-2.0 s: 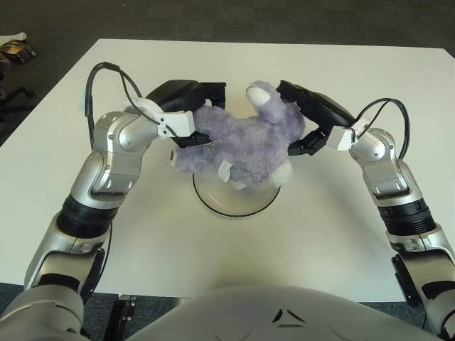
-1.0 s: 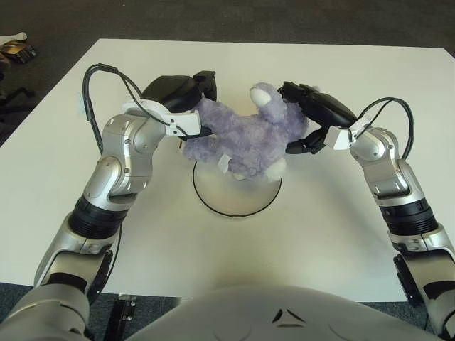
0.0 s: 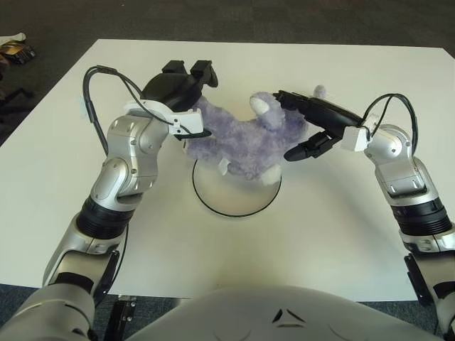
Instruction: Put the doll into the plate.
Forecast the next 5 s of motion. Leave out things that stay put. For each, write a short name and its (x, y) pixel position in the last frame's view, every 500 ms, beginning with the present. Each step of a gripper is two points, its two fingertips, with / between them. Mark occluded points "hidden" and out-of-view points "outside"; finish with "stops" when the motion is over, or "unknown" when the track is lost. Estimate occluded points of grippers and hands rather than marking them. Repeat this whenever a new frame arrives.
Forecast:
left gripper: (211, 134)/(215, 87) (213, 136)/(220, 86) (205, 132)/(216, 75) (183, 119)/(188, 47) (163, 98)/(151, 13) (163, 94)/(150, 16) (164, 89)/(149, 18) (178, 95)/(168, 44) (181, 88)/(173, 54) (179, 93)/(176, 69) (181, 101)/(181, 84)
right gripper: (284, 156)/(272, 95) (285, 158)/(270, 93) (286, 158)/(268, 93) (293, 147)/(263, 82) (306, 130)/(281, 65) (317, 118)/(297, 49) (329, 105)/(313, 34) (333, 98)/(320, 26) (333, 98)/(318, 25) stops

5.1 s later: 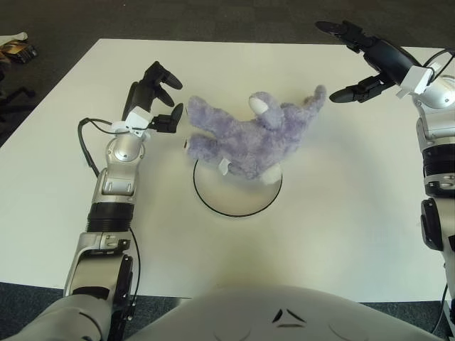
left gripper: (182, 103)/(182, 87) (183, 102)/(185, 90) (185, 102)/(187, 92) (186, 103)/(188, 94) (187, 104)/(189, 96) (188, 106)/(190, 98) (189, 107)/(192, 100) (189, 108)/(193, 101) (189, 110)/(192, 102) (186, 111)/(190, 104) (183, 112)/(186, 106)
right gripper: (329, 97)/(315, 24) (328, 77)/(325, 45) (330, 94)/(329, 81) (332, 97)/(332, 89) (333, 100)/(333, 97) (333, 106)/(332, 102) (333, 111)/(331, 108) (333, 117)/(331, 114) (333, 121)/(330, 117) (331, 122)/(329, 119) (330, 122)/(327, 120)

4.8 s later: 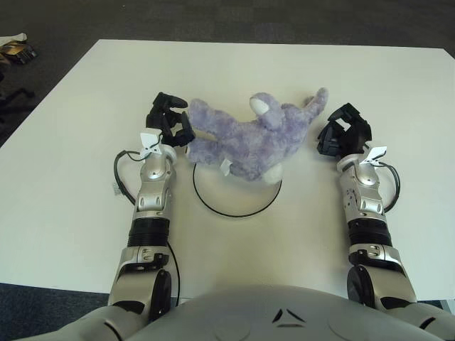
purple plush rabbit doll: (253, 139) (253, 139) (253, 139) (253, 139) (254, 139) (259, 142) (263, 144) stops
black-rimmed round plate: (237, 177) (237, 177) (237, 177) (237, 177) (237, 177) (241, 179) (244, 181) stops
left gripper: (184, 112)/(188, 105) (181, 113)/(183, 107) (177, 114)/(179, 109) (176, 116)/(176, 109) (178, 117)/(179, 111) (184, 120)/(187, 113) (189, 121)/(194, 115) (190, 121)/(196, 114) stops

